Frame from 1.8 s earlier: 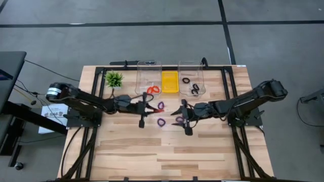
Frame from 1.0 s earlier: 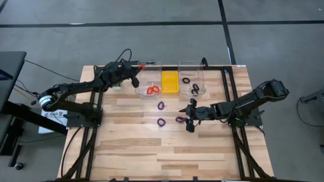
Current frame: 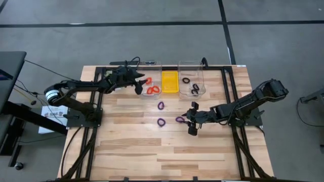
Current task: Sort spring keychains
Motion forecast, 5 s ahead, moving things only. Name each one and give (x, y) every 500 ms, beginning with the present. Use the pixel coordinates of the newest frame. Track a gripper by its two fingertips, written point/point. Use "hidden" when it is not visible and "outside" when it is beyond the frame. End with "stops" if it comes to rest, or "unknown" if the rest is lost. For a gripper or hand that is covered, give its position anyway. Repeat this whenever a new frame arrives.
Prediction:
purple spring ring: (180, 120) (180, 120) (179, 119) (172, 102) (172, 95) (172, 89) (173, 84) stops
purple spring ring: (161, 122) (161, 122) (161, 122) (161, 122) (161, 122) (161, 122) (161, 122) (161, 122) (161, 122) (161, 122) (164, 111)
robot's left gripper: (145, 76)/(148, 80) (155, 94)/(156, 99) (156, 98)/(157, 103) (156, 97)/(157, 102) (157, 99)/(157, 104) (157, 99)/(157, 104) (157, 104)/(156, 109) stops
robot's right gripper: (181, 121)/(182, 116) (181, 119)/(182, 114) (180, 118)/(180, 117) (172, 100)/(172, 100) (171, 77)/(172, 77) (171, 82)/(174, 76) (166, 119)/(165, 112) (163, 124)/(162, 119) (163, 126)/(163, 122) (164, 124)/(164, 124) (167, 116)/(167, 116)

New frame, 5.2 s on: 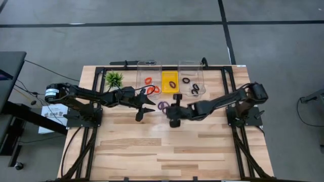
purple spring ring: (166, 106) (170, 82) hidden hidden (172, 86) (172, 86) (172, 86) (172, 86) (172, 86) (172, 86) hidden
purple spring ring: (161, 106) (161, 106) (161, 106) (161, 106) (161, 106) hidden hidden hidden hidden (166, 98) hidden
robot's right gripper: (167, 107)/(167, 107) (172, 84)/(172, 84) (172, 81)/(172, 81) (171, 82)/(173, 80) (165, 100)/(166, 96) (162, 111)/(161, 107) (161, 110)/(161, 107) (163, 112)/(163, 109) (164, 113)/(164, 113) (166, 109)/(166, 108) (168, 89)/(168, 89)

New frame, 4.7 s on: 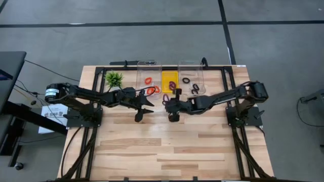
purple spring ring: (166, 98) hidden hidden (168, 87) stops
robot's left gripper: (154, 107)/(153, 112) (154, 107)/(154, 112) (154, 107)/(154, 112) (154, 107)/(154, 112) (154, 107)/(153, 112) (145, 106)/(144, 112) (134, 106)/(133, 112) (135, 110)/(133, 115) (134, 105)/(134, 110) stops
robot's right gripper: (166, 102)/(166, 102) (169, 83)/(170, 82) (170, 81)/(171, 80) (169, 83)/(171, 80) (170, 94)/(171, 90) (186, 100)/(187, 96) (196, 106)/(196, 102) (196, 106)/(197, 103) (201, 107)/(202, 103) (205, 109)/(205, 105) (204, 109)/(205, 105)

